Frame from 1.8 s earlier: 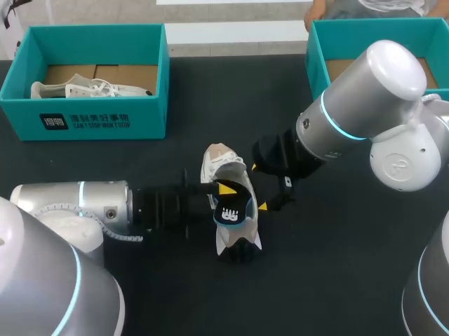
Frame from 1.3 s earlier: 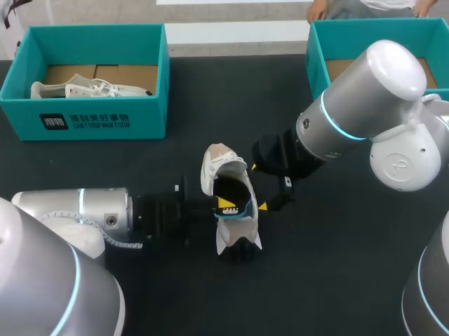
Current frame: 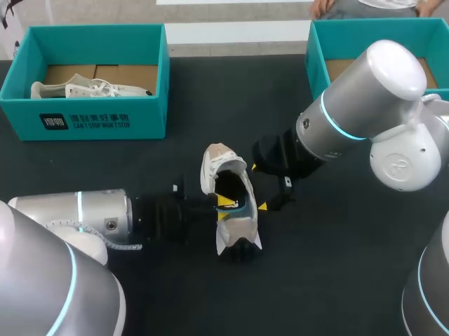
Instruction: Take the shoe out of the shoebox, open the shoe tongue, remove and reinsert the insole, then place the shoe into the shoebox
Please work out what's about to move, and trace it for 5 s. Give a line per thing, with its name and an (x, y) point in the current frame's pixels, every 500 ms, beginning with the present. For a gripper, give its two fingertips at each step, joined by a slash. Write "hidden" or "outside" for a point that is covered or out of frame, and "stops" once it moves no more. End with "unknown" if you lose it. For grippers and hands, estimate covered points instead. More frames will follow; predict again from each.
robot's left gripper: (233, 205)/(233, 210) (232, 206)/(232, 209) (238, 203)/(238, 209) (236, 193)/(236, 210) (231, 193)/(231, 214) (230, 188)/(230, 209) (216, 175)/(211, 199) (222, 154)/(202, 193) (226, 154)/(196, 186) (227, 153)/(196, 184) (225, 177)/(195, 195)
robot's right gripper: (262, 210)/(256, 175) (262, 210)/(256, 175) (262, 210)/(256, 175) (262, 210)/(256, 175) (262, 210)/(256, 175) (262, 210)/(256, 175) (262, 210)/(256, 175) (277, 202)/(272, 169) (312, 176)/(304, 142) (332, 157)/(323, 122) (333, 158)/(325, 123)

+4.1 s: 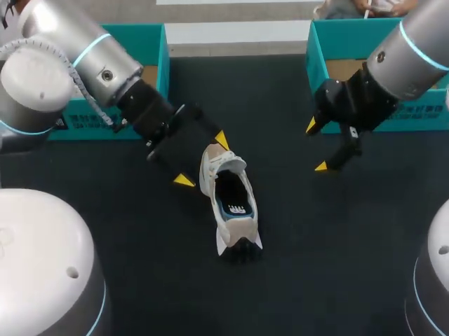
robot's left gripper: (226, 154)/(196, 186) (227, 153)/(196, 184) (221, 180)/(197, 192) (207, 195)/(206, 195) (213, 190)/(212, 190) (214, 192)/(214, 192) (219, 195)/(218, 196) (232, 206)/(231, 206) (233, 215)/(232, 215) (233, 216)/(232, 216) (234, 228)/(233, 228)
robot's right gripper: (319, 172)/(311, 138) (333, 157)/(324, 122) stops

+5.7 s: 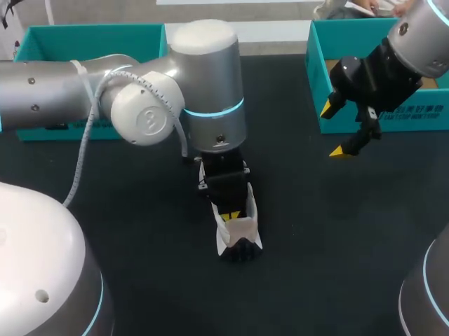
robot's left gripper: (231, 222)/(230, 223) (230, 234)/(229, 235) (235, 235)/(234, 235) (231, 219)/(230, 220) (234, 213)/(233, 213) (235, 223)/(234, 223) (233, 225)/(233, 225) (230, 230)/(229, 230) (237, 236)/(236, 236) (237, 222)/(236, 222) (235, 211)/(234, 211)

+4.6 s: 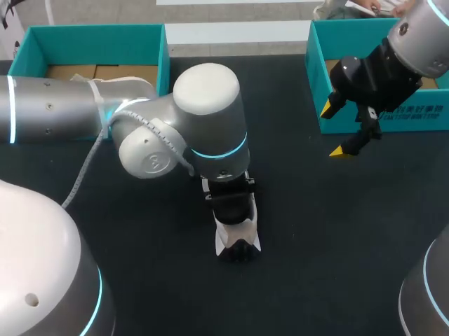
robot's left gripper: (236, 220)/(235, 220) (235, 211)/(234, 211) (237, 205)/(237, 205) (234, 198)/(233, 198) (237, 197)/(219, 199) (248, 196)/(210, 200) (246, 182)/(208, 187) (241, 164)/(203, 169) (232, 174)/(218, 175) (235, 182)/(219, 184) (236, 171)/(200, 185)

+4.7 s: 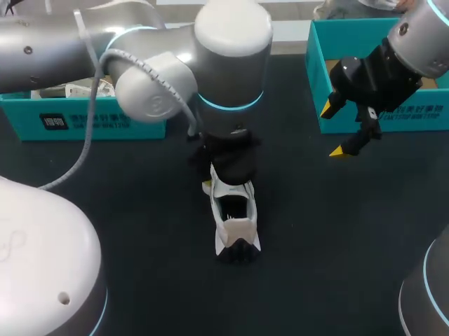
beige sneaker: (232, 202) (232, 202) (232, 202) (232, 202) (232, 202) (232, 202) (226, 183) (219, 159) (212, 132) (199, 95) (172, 67)
robot's left gripper: (234, 178)/(210, 185) (236, 177)/(201, 195) (225, 193)/(203, 226) (217, 200)/(211, 238) (235, 216)/(238, 256) (232, 229)/(235, 263) (236, 248)/(238, 259) (229, 233)/(229, 239) (199, 183)/(197, 189) (187, 155)/(185, 162) (149, 121)/(145, 126)

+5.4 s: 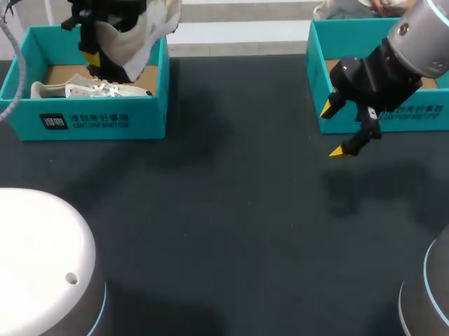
beige sneaker: (138, 32) (74, 13) (37, 2) (38, 2) (49, 10) (60, 15) (70, 19) (76, 25) (79, 32) (87, 38) (93, 46)
robot's left gripper: (103, 65)/(99, 69) (37, 29)/(31, 32) outside outside outside outside (4, 22)/outside (17, 27)/(10, 26) (18, 29)/(11, 28) (31, 39)/(25, 38) (39, 46)/(33, 45)

